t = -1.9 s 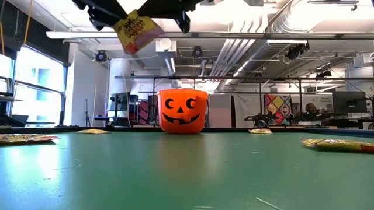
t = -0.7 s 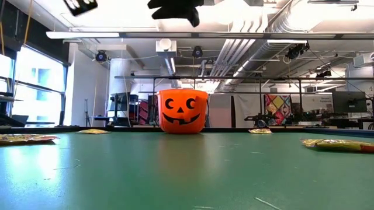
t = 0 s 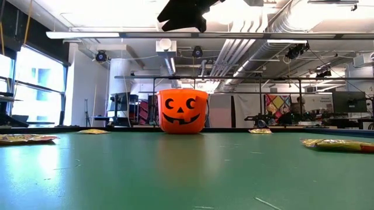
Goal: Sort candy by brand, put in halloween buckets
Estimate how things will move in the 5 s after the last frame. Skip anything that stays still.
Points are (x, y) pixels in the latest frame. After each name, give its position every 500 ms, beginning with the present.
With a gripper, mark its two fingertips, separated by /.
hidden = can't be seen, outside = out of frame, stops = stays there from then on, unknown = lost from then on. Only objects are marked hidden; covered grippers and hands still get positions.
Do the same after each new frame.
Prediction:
yellow candy packet: (260, 131) (260, 131) (260, 131) (260, 131) (260, 131) (260, 131) (258, 131) (254, 123) (259, 132) stops
robot's left gripper: outside outside outside outside (99, 3)/outside (107, 10)/(107, 5) (116, 10)/(116, 6) (130, 5)/(131, 0) (131, 2)/outside (128, 10)/(128, 6) (132, 19)/(133, 15)
robot's right gripper: (160, 21)/(164, 30) (160, 22)/(164, 30) (173, 45)/(178, 50) (221, 78)/(231, 78) (243, 117)/(255, 116) (248, 131)/(258, 131) (254, 134)/(254, 134) (244, 116)/(244, 116) (242, 97)/(244, 98) (250, 127)/(264, 127) (253, 133)/(258, 133)

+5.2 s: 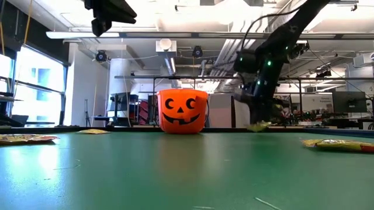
yellow candy packet: (259, 126) (222, 68) (208, 10) hidden hidden hidden hidden hidden hidden hidden hidden
robot's left gripper: (135, 22)/(135, 18) (147, 10)/(148, 5) (179, 19)/(183, 5) (197, 9)/outside outside outside outside outside outside outside outside
robot's right gripper: (254, 127)/(254, 127) (221, 72)/(221, 73) (205, 12)/(205, 12) outside outside outside outside outside outside/(206, 3) stops

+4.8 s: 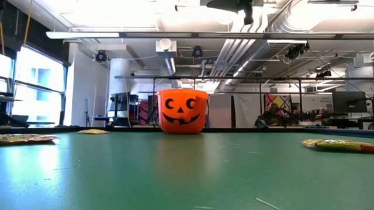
yellow candy packet: (25, 139) (25, 139) (25, 139) (25, 139) (25, 139) (25, 139) (24, 136) (23, 133) (27, 56) hidden hidden
robot's left gripper: outside outside outside (81, 34)/(77, 25) (67, 82)/(63, 75) (67, 116)/(59, 115) (55, 141)/(46, 145) (53, 133)/(52, 133) (66, 61)/(66, 61) outside outside
robot's right gripper: outside/(206, 5) outside/(206, 5) outside/(206, 10) (201, 2)/(207, 15) (201, 2)/(207, 15) (201, 4)/(206, 16) (201, 4)/(206, 17) (201, 6)/(207, 19) stops

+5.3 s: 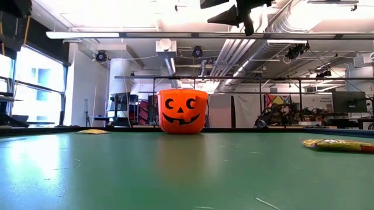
yellow candy packet: (340, 145) (340, 145) (340, 145) (340, 146) (337, 140) (315, 115) (234, 42) (202, 11) (203, 8) (204, 3) (202, 5)
robot's left gripper: outside outside outside outside outside outside outside (171, 6)/outside (195, 10)/outside (202, 1)/(202, 0) (197, 2)/(197, 2)
robot's right gripper: (201, 8)/(207, 20) (199, 7)/(204, 20) (229, 46)/(236, 61) (288, 112)/(287, 120) (314, 152)/(315, 151) (298, 127)/(299, 127) (199, 29)/(199, 29) (204, 8)/(204, 8) (204, 6)/(204, 6) (203, 1)/(204, 3) outside/(204, 5)

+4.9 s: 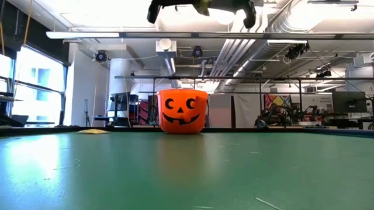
robot's left gripper: outside outside outside outside outside outside (66, 49)/(67, 45) (82, 89)/(85, 87) (82, 114)/(88, 116) (83, 127)/(90, 130) (85, 132)/(89, 133)
robot's right gripper: outside/(204, 5) outside/(204, 7) outside/(197, 8) (189, 1)/(195, 16) (188, 0)/(195, 16) (188, 2)/(195, 17) (189, 4)/(195, 18) (189, 5)/(195, 19) (189, 8)/(196, 22) stops

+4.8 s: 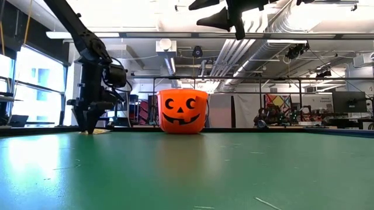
yellow candy packet: (94, 131) (95, 131) (94, 110) (93, 89) (75, 62) (46, 30) (22, 5) hidden hidden hidden hidden
robot's left gripper: (84, 132)/(90, 134) (87, 133)/(88, 133) (87, 121)/(87, 121) (88, 90)/(88, 90) (66, 54)/(66, 54) (11, 0)/(11, 0) outside outside outside outside outside

